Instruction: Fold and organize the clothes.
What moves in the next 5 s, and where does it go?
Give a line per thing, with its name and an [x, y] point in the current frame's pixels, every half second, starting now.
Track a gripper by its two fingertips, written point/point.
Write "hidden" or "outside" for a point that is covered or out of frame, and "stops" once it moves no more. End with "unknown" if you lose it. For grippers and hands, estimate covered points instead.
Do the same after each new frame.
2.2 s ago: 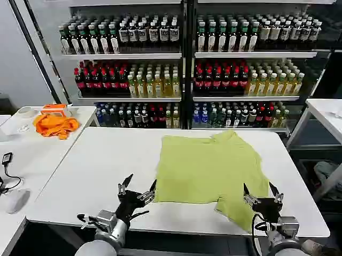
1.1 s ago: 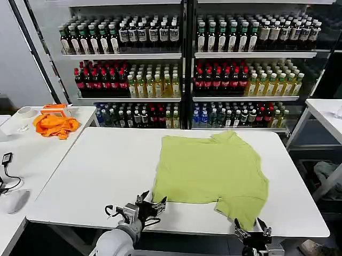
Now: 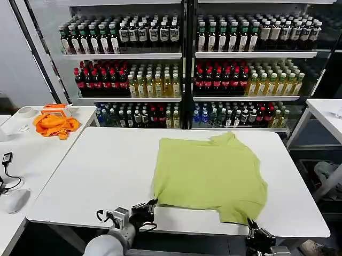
light green T-shirt: [212, 177] [208, 175] [207, 170] [207, 169] [207, 169] [207, 169] [207, 169] [207, 169] [208, 171] [205, 178] [196, 187]
robot's left gripper: [156, 199]/[157, 199] [152, 194]/[152, 194] [155, 185]/[155, 185] [159, 177]/[159, 177] [161, 172]/[161, 172] [152, 173]/[169, 176] [149, 179]/[165, 181] [157, 182]/[157, 182] [157, 185]/[157, 185] [148, 192]/[149, 192] [128, 202]/[147, 204]
robot's right gripper: [250, 219]/[250, 219] [256, 202]/[256, 202] [251, 179]/[251, 179] [247, 171]/[247, 171] [243, 172]/[243, 172] [235, 175]/[253, 171] [249, 188]/[268, 186] [259, 196]/[259, 196] [259, 199]/[259, 199] [258, 207]/[258, 207] [244, 210]/[264, 208]

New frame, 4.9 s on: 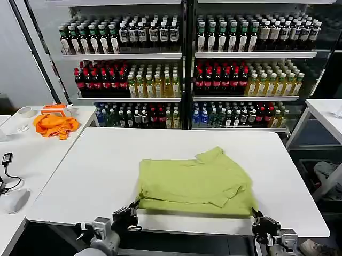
light green T-shirt: [197, 186] [194, 189] [194, 189] [194, 189] [194, 189] [194, 189] [194, 189] [194, 189] [194, 189] [197, 195] [196, 198]
robot's left gripper: [129, 200]/[148, 202] [123, 199]/[142, 202] [130, 178]/[147, 179] [138, 161]/[153, 162] [145, 159]/[145, 159] [146, 164]/[146, 164] [146, 163]/[146, 163] [144, 161]/[144, 161] [143, 165]/[143, 165] [147, 177]/[147, 177] [143, 182]/[151, 184]
robot's right gripper: [243, 211]/[263, 209] [246, 197]/[266, 195] [228, 166]/[245, 164] [217, 153]/[233, 152] [219, 152]/[219, 152] [218, 152]/[218, 152] [219, 151]/[219, 151] [223, 149]/[223, 149] [232, 155]/[232, 155] [244, 167]/[244, 167] [242, 182]/[244, 182]

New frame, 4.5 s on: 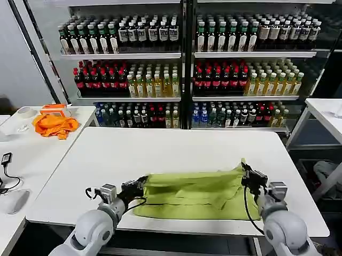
light green T-shirt: [197, 195] [196, 198] [196, 201] [196, 201] [196, 201] [184, 199] [173, 197] [165, 194] [166, 193] [174, 194] [173, 195]
robot's left gripper: [147, 177]/[147, 177] [143, 182]/[151, 184] [136, 182]/[153, 186] [140, 192]/[155, 194] [148, 195]/[149, 195] [146, 194]/[147, 194] [120, 185]/[121, 184] [104, 171]/[105, 171] [142, 166]/[142, 166] [171, 172]/[174, 169] [180, 181]/[191, 173]
robot's right gripper: [244, 167]/[244, 167] [242, 182]/[244, 182] [232, 187]/[251, 186] [236, 192]/[256, 191] [238, 196]/[259, 194] [239, 196]/[260, 194] [243, 193]/[264, 191] [243, 192]/[264, 190] stops

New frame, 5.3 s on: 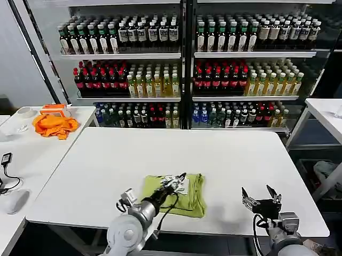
light green T-shirt: [173, 195] [173, 195] [173, 195] [178, 196] [140, 183] [101, 170] [90, 165] [118, 171] [147, 176] [171, 177] [173, 179]
robot's left gripper: [172, 180]/[184, 173] [145, 181]/[158, 177] [154, 184]/[156, 183] [155, 183]/[156, 183] [147, 176]/[147, 175] [102, 155]/[103, 155] [81, 142]/[82, 142] [127, 158]/[128, 158] [171, 168]/[172, 168] [196, 165]/[213, 168] [175, 158]/[192, 159]
robot's right gripper: [244, 189]/[264, 187] [242, 188]/[263, 187] [243, 188]/[264, 187] [244, 188]/[264, 187] [244, 188]/[265, 187] [245, 184]/[266, 183] [247, 182]/[268, 182] [251, 183]/[272, 183] [254, 183]/[276, 183] [251, 182]/[272, 181] [227, 175]/[245, 175]

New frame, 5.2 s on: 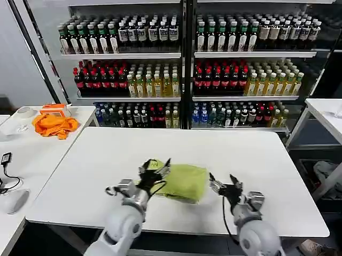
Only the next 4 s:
light green T-shirt: [174, 180] [174, 180] [171, 179] [186, 171] [189, 169] stops
robot's left gripper: [155, 159]/[171, 158] [127, 166]/[144, 163] [122, 168]/[139, 165] [121, 169]/[139, 167] [123, 169]/[141, 167] [124, 164]/[143, 165] [126, 164]/[145, 166] stops
robot's right gripper: [211, 174]/[229, 175] [198, 169]/[198, 169] [196, 167]/[196, 167] [204, 158]/[211, 159] [211, 148]/[227, 147] [222, 153]/[240, 150] [231, 167]/[251, 165] [230, 176]/[251, 174] [231, 177]/[252, 175]

